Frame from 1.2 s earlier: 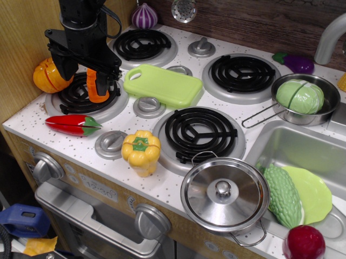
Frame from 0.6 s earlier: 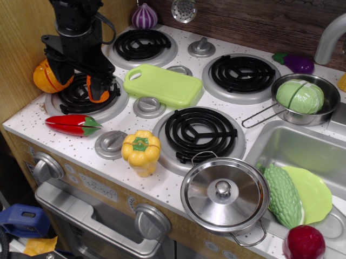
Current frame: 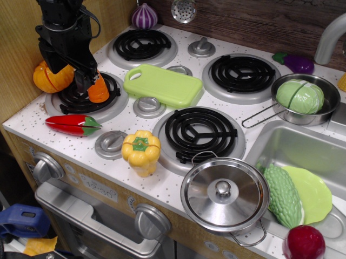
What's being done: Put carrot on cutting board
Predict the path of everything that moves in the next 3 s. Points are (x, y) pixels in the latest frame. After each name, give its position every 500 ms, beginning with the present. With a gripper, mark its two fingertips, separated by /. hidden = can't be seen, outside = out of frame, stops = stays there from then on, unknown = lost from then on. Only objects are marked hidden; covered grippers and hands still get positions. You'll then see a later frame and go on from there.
orange toy carrot: (97, 87) (97, 87) (97, 87) (95, 88) (106, 77) (137, 55) (161, 58)
black robot gripper: (55, 73)/(83, 93) (65, 69)/(90, 89) (75, 69)/(99, 87) (82, 80)/(99, 93) (99, 76)/(110, 86) (131, 54)/(142, 65) (154, 57)/(164, 67)

